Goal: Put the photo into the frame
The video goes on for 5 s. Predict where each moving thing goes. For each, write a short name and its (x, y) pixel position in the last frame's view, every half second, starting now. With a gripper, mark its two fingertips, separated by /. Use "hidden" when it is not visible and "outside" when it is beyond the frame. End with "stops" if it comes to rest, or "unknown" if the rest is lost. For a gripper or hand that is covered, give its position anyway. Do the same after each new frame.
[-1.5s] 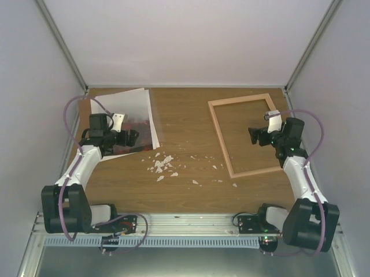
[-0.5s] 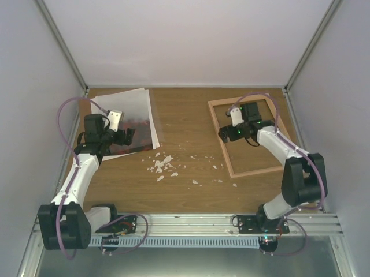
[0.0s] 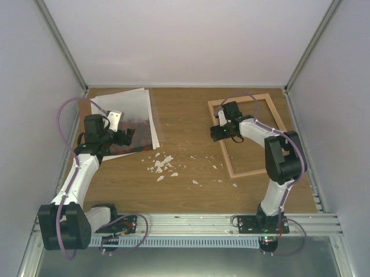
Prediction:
wooden picture frame: (253, 134) (253, 134) (253, 134) (241, 119) (235, 87) (225, 89) (213, 102) (212, 111) (214, 115) (224, 120) (229, 127)
robot's left gripper: (114, 125)/(134, 130) (114, 125)/(134, 131) (114, 126)/(134, 131) (113, 124)/(133, 129) (113, 107)/(134, 118) (131, 101)/(149, 117) (155, 105)/(170, 122) (187, 131)/(194, 156) (203, 134)/(204, 159) (214, 138)/(214, 157) (208, 146)/(208, 166)
robot's right gripper: (212, 136)/(226, 132) (212, 136)/(223, 134) (216, 135)/(221, 134) (209, 114)/(214, 114) (218, 77)/(222, 78) (222, 59)/(223, 62) (218, 71)/(217, 75) (220, 79)/(218, 83) (226, 77)/(222, 88) (239, 79)/(235, 92) (247, 92)/(252, 107)

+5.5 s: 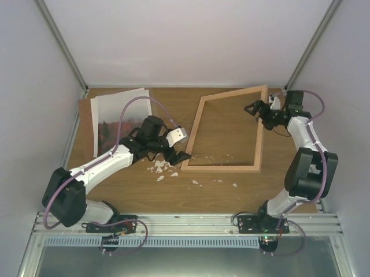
wooden picture frame: (227, 131) (224, 137) (220, 138) (209, 138) stops
robot's left gripper: (183, 140)/(190, 157) (180, 142)/(189, 155) (175, 138)/(189, 150) (166, 138)/(182, 147) (163, 135)/(180, 142) (162, 133)/(180, 140) stops
robot's right gripper: (245, 109)/(256, 119) (243, 123)/(257, 131) (243, 125)/(258, 132) (227, 124)/(243, 127) (236, 106)/(252, 106) (233, 112)/(248, 110) (234, 115)/(246, 114) (236, 116)/(244, 115) (236, 116)/(242, 115) (237, 116)/(242, 116) (238, 110)/(251, 111)

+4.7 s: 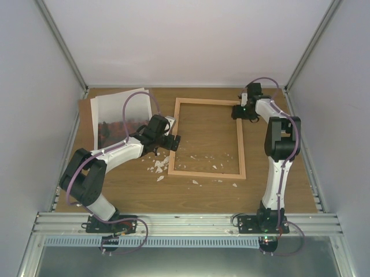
robot's left gripper: (161, 133)/(179, 140) (159, 137)/(177, 143) (160, 138)/(178, 145) (160, 139)/(178, 145) (160, 139)/(178, 145) (160, 139)/(178, 145) (160, 139)/(177, 145) (160, 142)/(176, 148) (165, 151)/(179, 157) (167, 155)/(177, 159) (169, 156)/(174, 157)
robot's right gripper: (232, 116)/(244, 116) (240, 109)/(252, 110) (235, 113)/(245, 114) (235, 116)/(243, 117) (236, 116)/(242, 117) (238, 116)/(241, 117) (236, 113)/(245, 116) (239, 121)/(248, 124) (239, 131)/(247, 133) (239, 133)/(247, 135) (240, 134)/(247, 135)

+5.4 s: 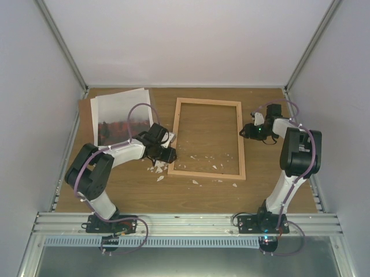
robot's left gripper: (167, 155)/(176, 158) (163, 148)/(176, 151) (167, 123)/(179, 125) (171, 112)/(183, 114) (172, 112)/(183, 114) (174, 115)/(181, 115) (175, 115)/(179, 115) (172, 116)/(182, 115) (168, 122)/(179, 121) (173, 135)/(183, 135) (146, 119)/(159, 121)
robot's right gripper: (240, 134)/(248, 135) (240, 132)/(248, 133) (240, 126)/(248, 127) (238, 125)/(246, 126) (237, 125)/(245, 126) (237, 126)/(245, 127) (237, 126)/(245, 127) (237, 126)/(244, 127) (235, 126)/(245, 127) (242, 121)/(254, 122) (207, 94)/(219, 90)

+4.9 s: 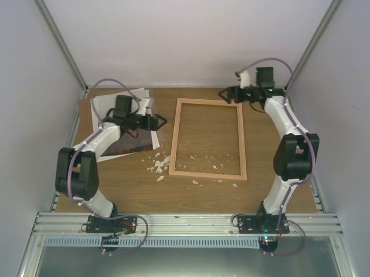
wooden picture frame: (209, 138) (209, 138) (209, 138) (215, 138) (222, 138) stops
robot's left gripper: (153, 119)/(166, 121) (119, 121)/(134, 121) (113, 122)/(127, 120) (112, 122)/(126, 121) (108, 126)/(122, 123) (104, 138)/(115, 132) (101, 138)/(112, 132) (99, 140)/(110, 133) (100, 137)/(112, 131) (101, 137)/(112, 131) (93, 130)/(106, 123)
robot's right gripper: (219, 94)/(231, 92) (159, 131)/(167, 119) (164, 148)/(169, 133) (177, 148)/(181, 134) (161, 125)/(170, 114) (160, 126)/(171, 127) (159, 125)/(168, 130) (157, 125)/(165, 132) (154, 129)/(158, 135) (155, 132)/(156, 134) (156, 125)/(156, 126)

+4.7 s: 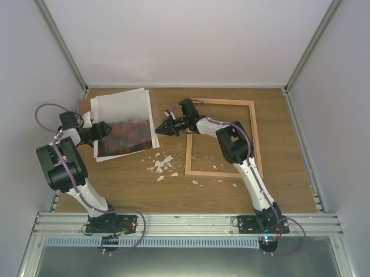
clear plastic sheet: (130, 119) (131, 117) (131, 118) (131, 119) (131, 123) (133, 124) (134, 128) (134, 130) (121, 121) (116, 113) (117, 110)
robot's left gripper: (99, 134)/(111, 128) (92, 129)/(104, 121) (100, 140)/(107, 128) (107, 144)/(110, 131) (109, 137)/(109, 127) (112, 148)/(114, 136) (116, 148)/(116, 138) (112, 135)/(113, 133) (100, 113)/(100, 113) (96, 105)/(96, 105) (97, 105)/(97, 105)
robot's right gripper: (156, 131)/(156, 132) (157, 124)/(157, 124) (157, 120)/(157, 120) (157, 121)/(157, 121) (159, 129)/(159, 129) (161, 128)/(161, 128) (161, 131)/(161, 131) (164, 139)/(164, 140) (172, 134)/(176, 138) (193, 124)/(203, 115) (203, 146)/(209, 130)

